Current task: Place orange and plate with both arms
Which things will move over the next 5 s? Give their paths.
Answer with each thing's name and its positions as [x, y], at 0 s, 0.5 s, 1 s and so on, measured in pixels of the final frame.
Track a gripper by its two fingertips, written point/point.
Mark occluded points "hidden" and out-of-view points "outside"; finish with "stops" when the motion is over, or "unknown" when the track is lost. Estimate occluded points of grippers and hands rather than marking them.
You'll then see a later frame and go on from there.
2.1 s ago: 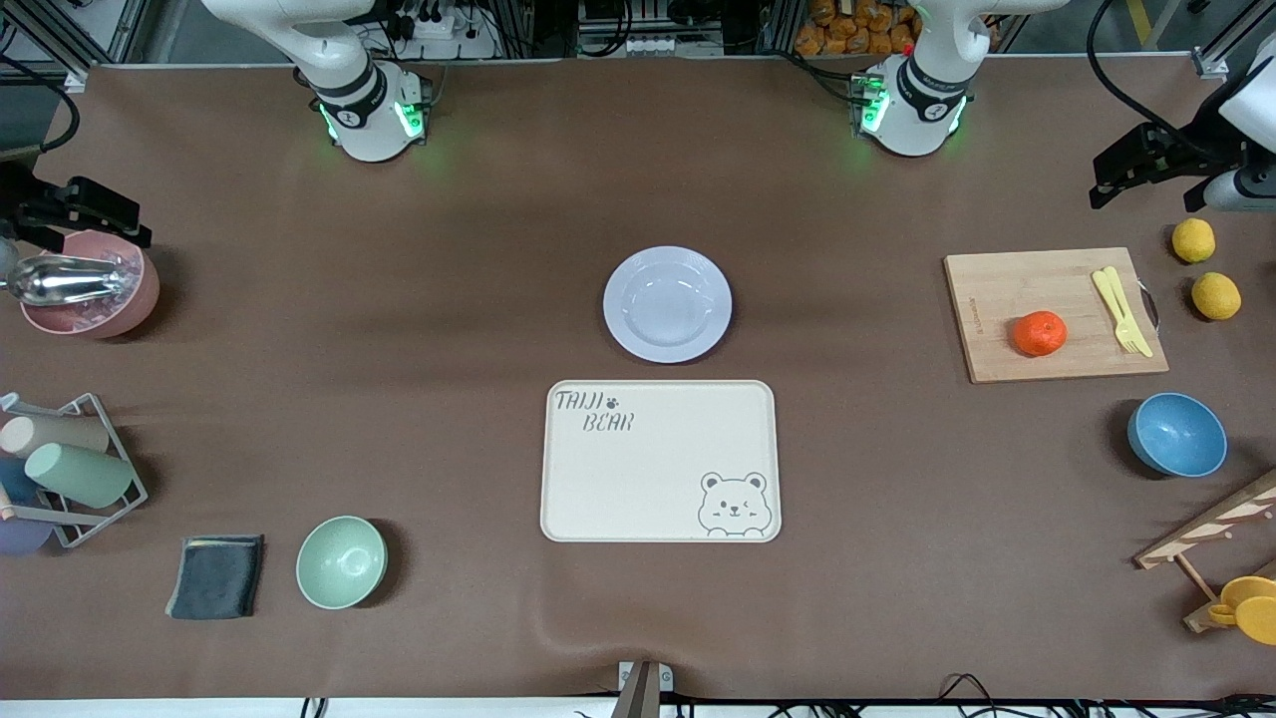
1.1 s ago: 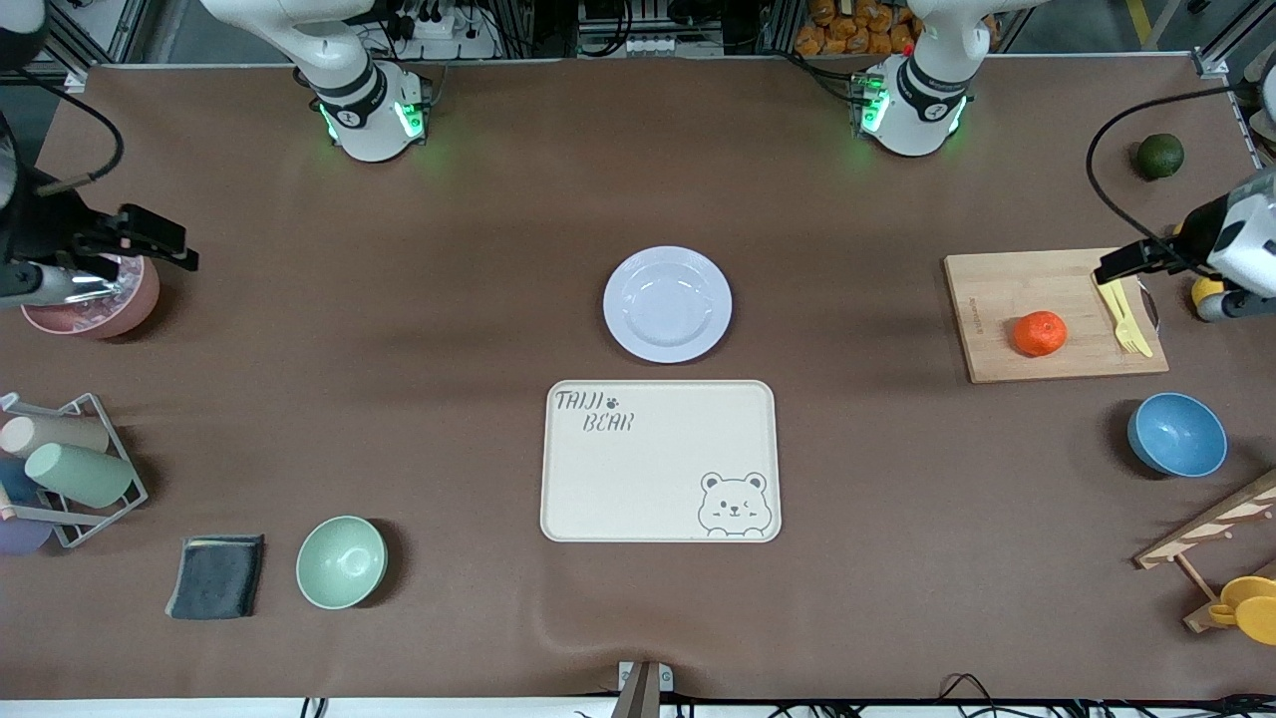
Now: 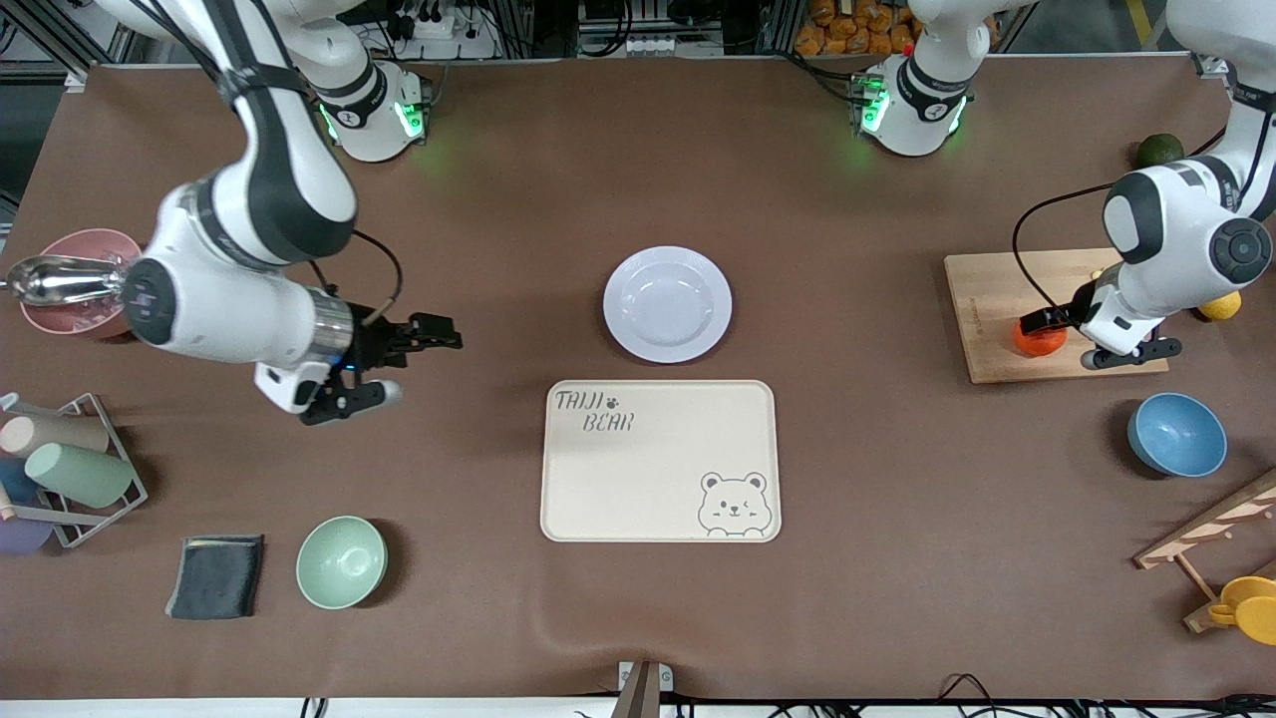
orange: [1039, 333] [1039, 333] [1024, 345] [926, 355] [752, 308] [680, 302] [666, 307] stops
robot's left gripper: [1028, 331]/[1078, 321] [1021, 335]/[1069, 326] [1020, 346]/[1057, 342] [901, 361]/[942, 360] [733, 296]/[773, 297] [657, 294]/[695, 294] [644, 309]/[684, 307] [656, 331]/[710, 323] [780, 348]/[845, 323] [913, 331]/[990, 309] [1067, 284]/[1152, 273]
robot's right gripper: [406, 359]/[457, 341] [367, 372]/[418, 359] [349, 371]/[399, 356] [339, 379]/[388, 364] [337, 379]/[386, 363] [338, 375]/[387, 359] [349, 371]/[398, 356] [382, 389]/[430, 377] [495, 374]/[539, 361] [556, 334]/[597, 321] [570, 323]/[600, 309]

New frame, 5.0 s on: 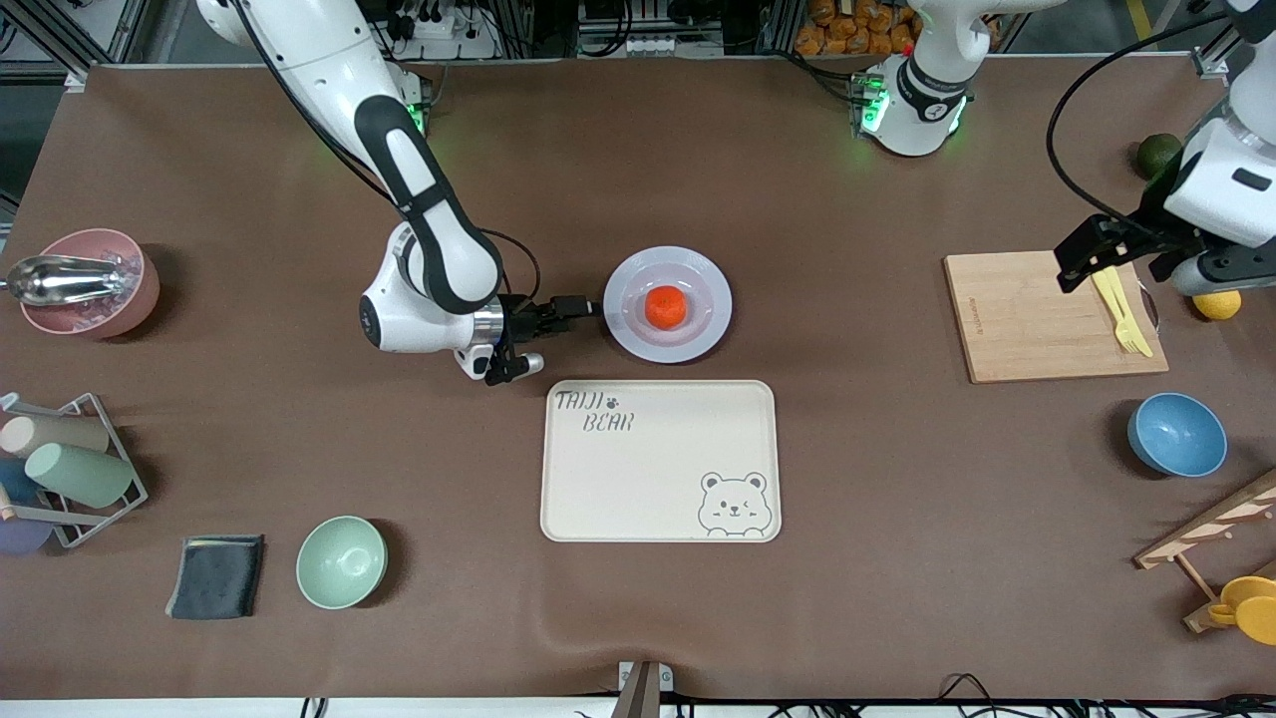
orange: [666, 307] [666, 307] [666, 307] [671, 304] [674, 316] [669, 358] [662, 416] [659, 449] [658, 467] [656, 486] [656, 487]
white round plate: [668, 303] [668, 303] [668, 303] [672, 304] [674, 321] [669, 364] [661, 422] [656, 454] [653, 472] [650, 490] [650, 491]
robot's left gripper: [1064, 287]/[1149, 275] [1079, 258]/[1166, 249] [1082, 251]/[1167, 247] [1077, 246]/[1161, 243] stops
robot's right gripper: [569, 323]/[600, 309] [600, 314]/[626, 300] [626, 301]/[644, 287] [636, 299]/[639, 297] [636, 316]/[639, 313] [639, 344]/[642, 342] [617, 400]/[620, 400] [616, 450]/[618, 450] [608, 462]/[622, 462] [513, 474]/[541, 466] [385, 454]/[428, 430]

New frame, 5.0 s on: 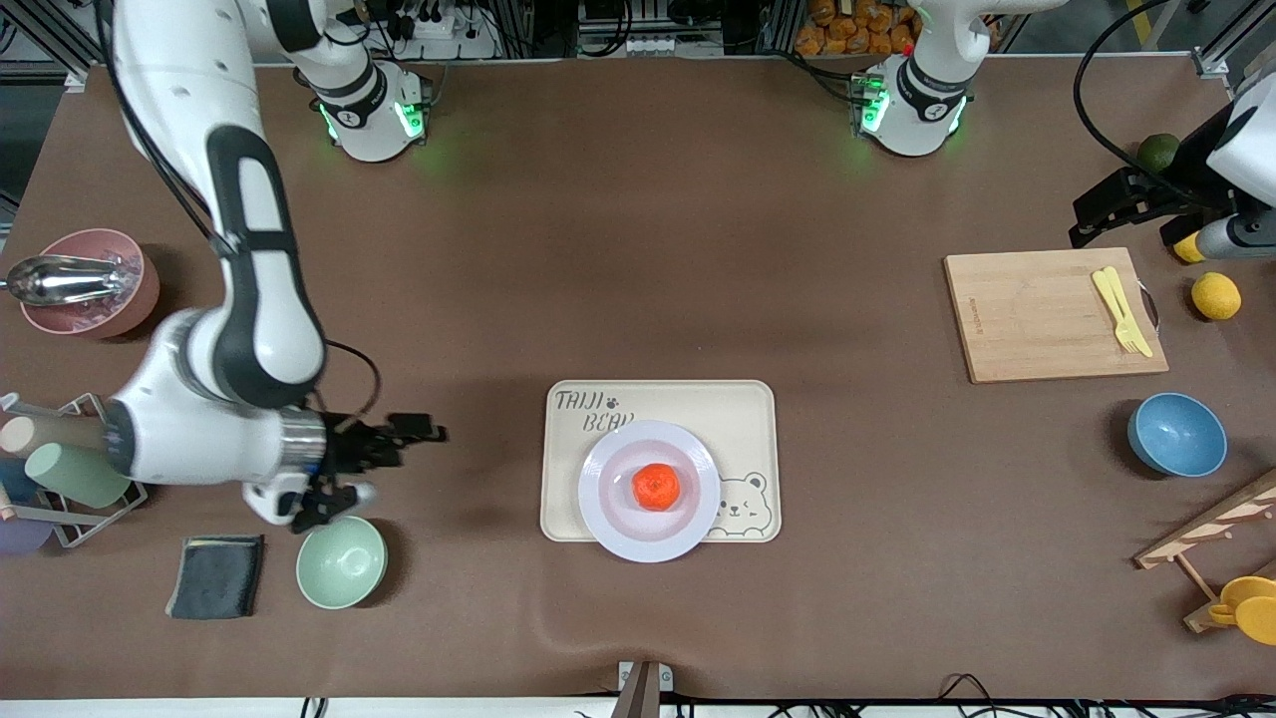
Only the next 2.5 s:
robot's right gripper: [400, 458]/[442, 435] [199, 385]/[262, 358] [105, 311]/[179, 292] [88, 275]/[162, 267] [72, 270]/[151, 262] [51, 261]/[135, 255]

